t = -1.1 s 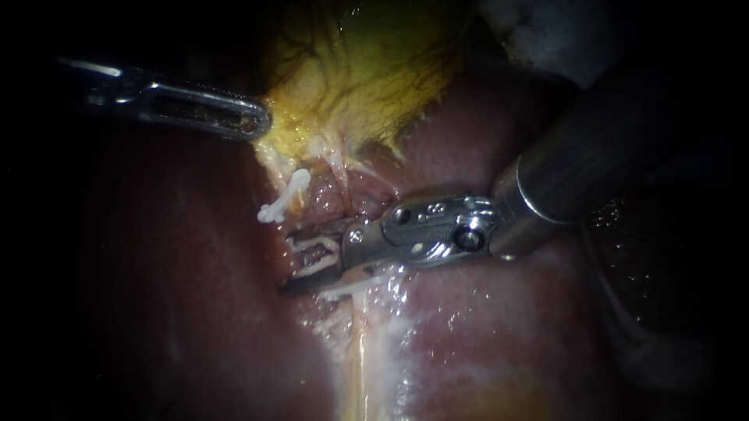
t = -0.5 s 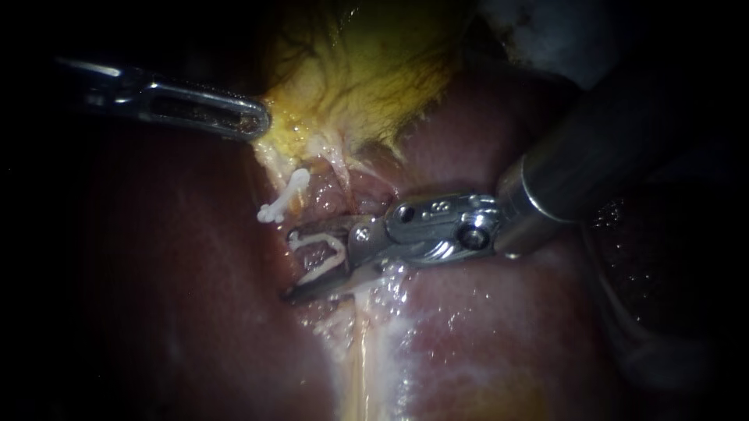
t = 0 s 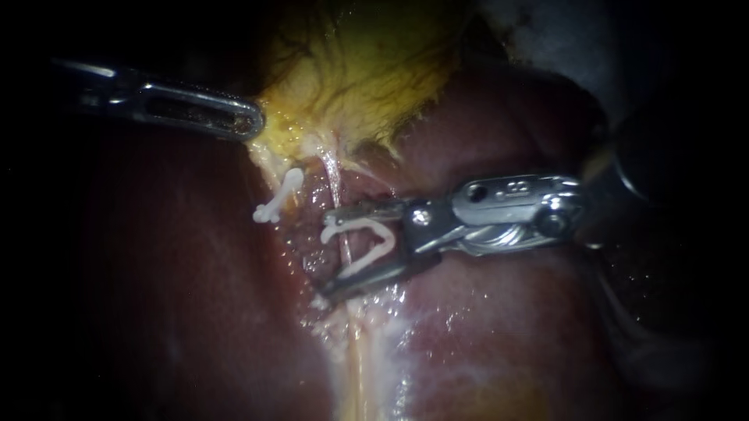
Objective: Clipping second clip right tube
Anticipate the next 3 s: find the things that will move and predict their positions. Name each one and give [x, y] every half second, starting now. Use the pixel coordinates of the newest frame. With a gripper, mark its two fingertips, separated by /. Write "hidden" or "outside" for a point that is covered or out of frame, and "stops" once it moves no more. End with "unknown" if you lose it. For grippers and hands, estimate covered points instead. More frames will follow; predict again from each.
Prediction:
white surgical clip: [357, 244] [399, 236] [390, 243] [370, 250] [354, 255] [344, 259] [334, 263]
right gripper: [326, 218]/[320, 294] [366, 213]/[363, 278] [361, 226]/[358, 283] [336, 241]/[341, 287] [317, 251]/[326, 288] [306, 258]/[314, 288] [295, 265]/[302, 289]

